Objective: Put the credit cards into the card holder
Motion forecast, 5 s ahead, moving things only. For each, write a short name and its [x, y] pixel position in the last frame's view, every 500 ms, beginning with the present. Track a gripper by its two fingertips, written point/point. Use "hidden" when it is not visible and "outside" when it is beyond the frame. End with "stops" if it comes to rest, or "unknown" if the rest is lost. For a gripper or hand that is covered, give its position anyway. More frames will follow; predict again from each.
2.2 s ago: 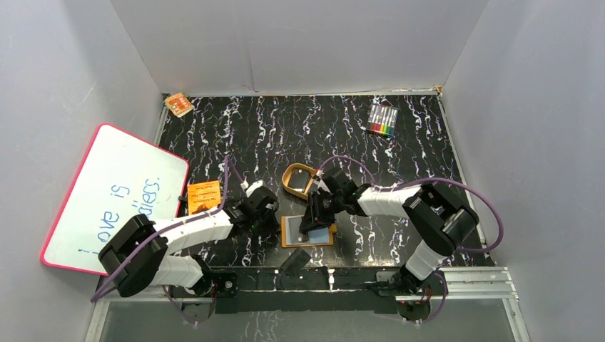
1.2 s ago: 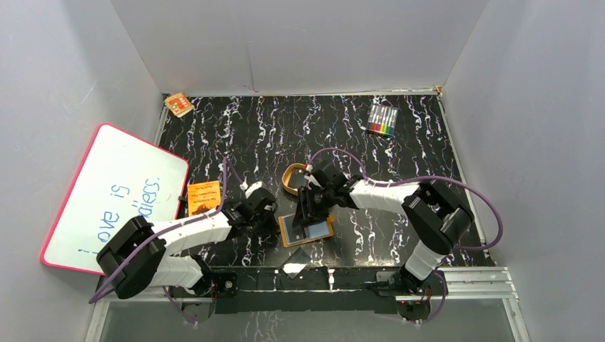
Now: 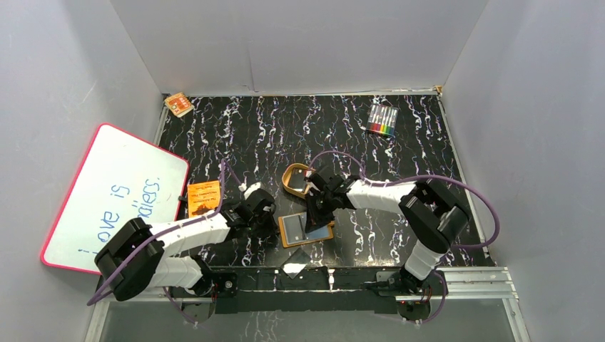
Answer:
robot's left gripper: [277, 230]/[279, 229] [275, 230]/[277, 229] [262, 238]/[279, 234] [268, 256]/[283, 252] [272, 252]/[277, 250] [270, 251]/[274, 249] [280, 253]/[283, 251] [286, 259]/[288, 258] [290, 266]/[291, 265] [287, 268]/[288, 268] [280, 259]/[286, 258]
robot's right gripper: [306, 231]/[306, 231] [304, 233]/[305, 233] [309, 242]/[316, 242] [298, 259]/[309, 261] [293, 267]/[304, 272] [287, 265]/[296, 273] [289, 264]/[296, 272] [292, 264]/[298, 272] [296, 265]/[299, 267] stops

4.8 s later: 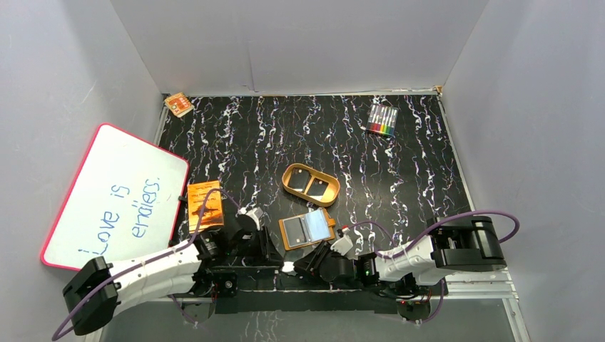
black credit card: [295, 263] [295, 263] [297, 263] [300, 265] [297, 245] [277, 162] [299, 157] [313, 151] [316, 148] [315, 153] [301, 149]
robot's left gripper: [276, 261]/[282, 259] [282, 262]/[288, 261] [286, 270]/[291, 268] [280, 259]/[290, 255] [246, 211]/[268, 202] [241, 153]/[269, 142] [259, 137]/[276, 119] [293, 127]/[299, 110] [307, 148]/[312, 140] [310, 150]/[311, 149] [282, 133]/[282, 132]
robot's right gripper: [295, 262]/[301, 267] [293, 262]/[300, 268] [296, 266]/[299, 269] [301, 270]/[301, 270] [291, 235]/[291, 235] [302, 148]/[302, 148] [322, 149]/[322, 149] [321, 151]/[321, 151] [321, 152]/[321, 152] [320, 155]/[320, 154] [304, 171]/[319, 140]

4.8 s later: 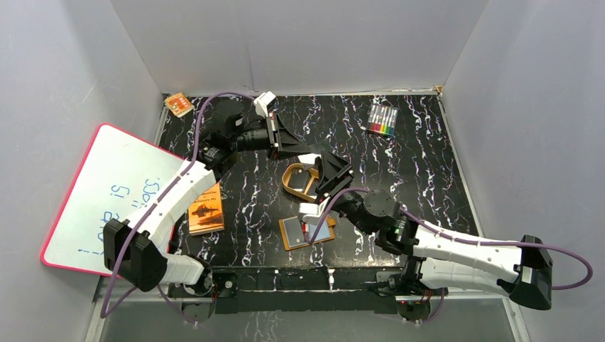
black credit card: [312, 157] [279, 133] [269, 137] [276, 150] [289, 166] [302, 182] [315, 198] [327, 215] [335, 228] [335, 235] [336, 238]
robot's left gripper: [309, 150]/[310, 149] [268, 132]/[269, 131] [257, 140]/[257, 139] [259, 139]/[259, 139] [260, 140]/[260, 139] [260, 140]/[260, 139] [261, 142]/[261, 140] [262, 187]/[279, 177] [279, 232]/[301, 229] [281, 231]/[300, 230] [282, 227]/[300, 228]
robot's right gripper: [318, 163]/[320, 150] [297, 160]/[319, 130] [292, 149]/[296, 153] [286, 145]/[285, 150] [278, 142]/[278, 147] [277, 141]/[276, 145] [274, 145]/[274, 145] [326, 169]/[326, 169] [341, 225]/[341, 225] [340, 234]/[340, 234] [341, 237]/[341, 237]

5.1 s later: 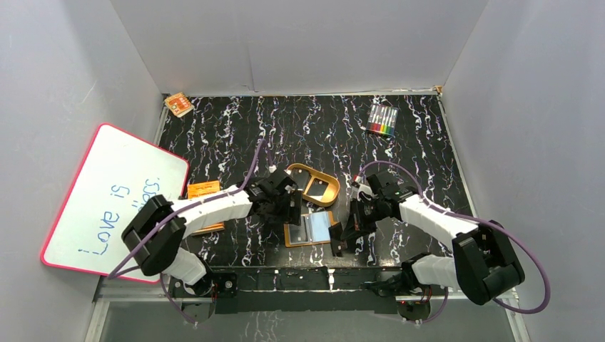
robot's left gripper: [277, 222]/[300, 223] [299, 213]/[323, 215] [304, 217]/[323, 218] [310, 219]/[317, 220] [312, 219]/[316, 220] [310, 219]/[323, 219] [306, 222]/[324, 222] [307, 222]/[317, 223] [312, 223]/[314, 223] stops

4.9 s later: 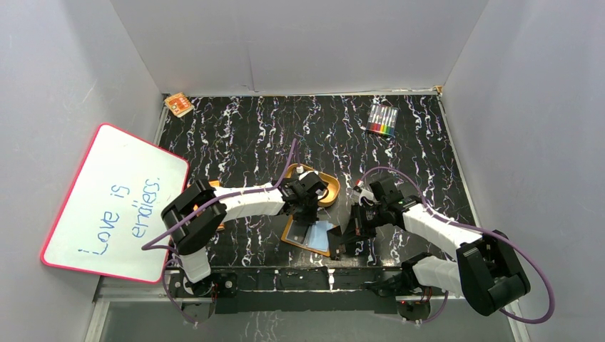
black credit card: [336, 243] [336, 243] [336, 245] [335, 245] [335, 246] [334, 247] [334, 245] [334, 242] [332, 238] [327, 234] [323, 231]
dark gray credit card: [299, 231] [299, 231] [299, 231] [299, 231] [299, 231] [299, 231] [299, 231] [299, 231] [297, 231] [292, 233] [287, 235]
robot's left gripper: [312, 223]/[314, 223] [312, 223]/[314, 223] [312, 223]/[314, 223] [312, 223]/[314, 223] [312, 223]/[314, 223] [312, 223]/[314, 223] [312, 223]/[314, 223] [312, 223]/[314, 223] [312, 223]/[314, 223] [306, 222]/[322, 223] [296, 215]/[318, 216]
robot's right gripper: [340, 241]/[340, 241] [340, 241]/[340, 241] [341, 244]/[341, 244] [342, 246]/[342, 246] [342, 246]/[342, 246] [342, 247]/[342, 247] [339, 246]/[339, 246] [342, 241]/[342, 241] [339, 239]/[339, 239] [335, 237]/[335, 237] [327, 232]/[327, 232]

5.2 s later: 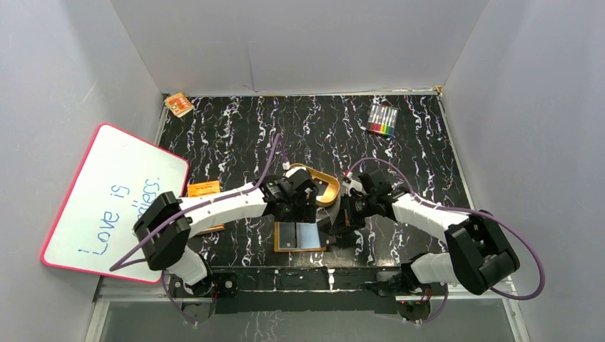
black credit card: [324, 231] [327, 236] [329, 239] [326, 232] [324, 231] [323, 232] [324, 232] [324, 234] [322, 234] [315, 234] [306, 235]
robot's left gripper: [290, 220]/[312, 220] [297, 222]/[313, 223] [302, 224]/[304, 224] [302, 224]/[304, 224] [302, 224]/[304, 224] [302, 224]/[304, 224] [302, 224]/[304, 224] [302, 224]/[304, 224] [299, 225]/[308, 225] [296, 221]/[313, 222] [286, 211]/[304, 210]
robot's right gripper: [330, 232]/[330, 232] [335, 238]/[335, 238] [334, 239]/[334, 239] [331, 232]/[331, 232] [330, 232]/[330, 232] [330, 233]/[330, 233] [330, 231]/[330, 231] [329, 235]/[329, 235] [326, 233]/[326, 233] [325, 234]/[325, 234] [316, 237]/[316, 237]

